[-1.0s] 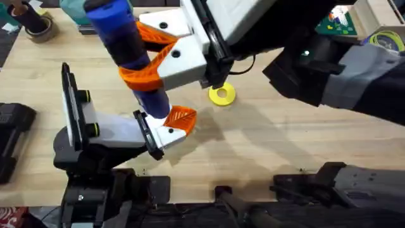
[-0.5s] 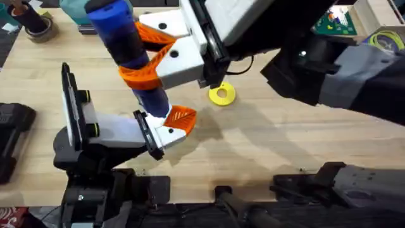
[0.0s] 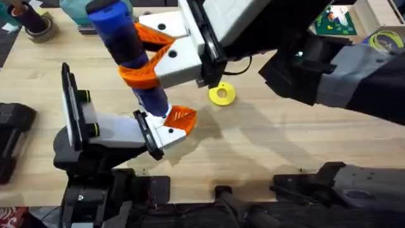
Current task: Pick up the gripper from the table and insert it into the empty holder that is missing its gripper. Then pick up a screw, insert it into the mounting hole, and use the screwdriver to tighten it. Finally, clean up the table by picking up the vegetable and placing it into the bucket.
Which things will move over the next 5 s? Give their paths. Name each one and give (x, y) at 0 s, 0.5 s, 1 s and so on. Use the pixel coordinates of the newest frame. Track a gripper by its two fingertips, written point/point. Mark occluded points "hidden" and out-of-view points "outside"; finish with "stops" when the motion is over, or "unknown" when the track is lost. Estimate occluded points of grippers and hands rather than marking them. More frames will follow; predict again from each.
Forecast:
blue electric screwdriver: (129, 55) (130, 56) (131, 58) (131, 59) (130, 56) (141, 36) (195, 13) (262, 22) (288, 50) (289, 77) (285, 84)
right gripper: (118, 68)/(121, 29) (119, 69)/(122, 30) (120, 70)/(122, 31) (120, 71)/(123, 32) (119, 69)/(122, 30) (125, 39)/(131, 15) (169, 3)/(182, 0) (236, 19)/(250, 6) (270, 56)/(279, 35) (273, 87)/(280, 68) (270, 96)/(279, 66)

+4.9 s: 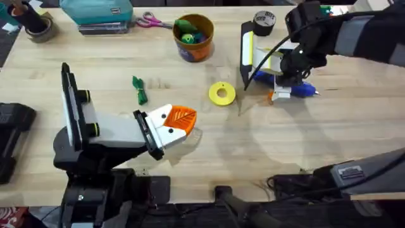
green toy vegetable bundle: (140, 91) (140, 91) (140, 91) (140, 91) (140, 91) (140, 91) (140, 91) (145, 67) (152, 28) (171, 11) (194, 25)
left gripper: (196, 111)/(197, 113) (187, 97)/(206, 129) (176, 82)/(201, 110) (158, 70)/(182, 88) (136, 69)/(165, 75) (120, 89)/(154, 83) (123, 98)/(151, 89) (134, 73)/(154, 67) (145, 32)/(158, 29) (166, 13)/(175, 11) (183, 25)/(200, 22)
right gripper: (270, 101)/(278, 71) (268, 73)/(279, 46) (276, 35)/(304, 13) (289, 67)/(327, 44) (296, 85)/(342, 63) stops

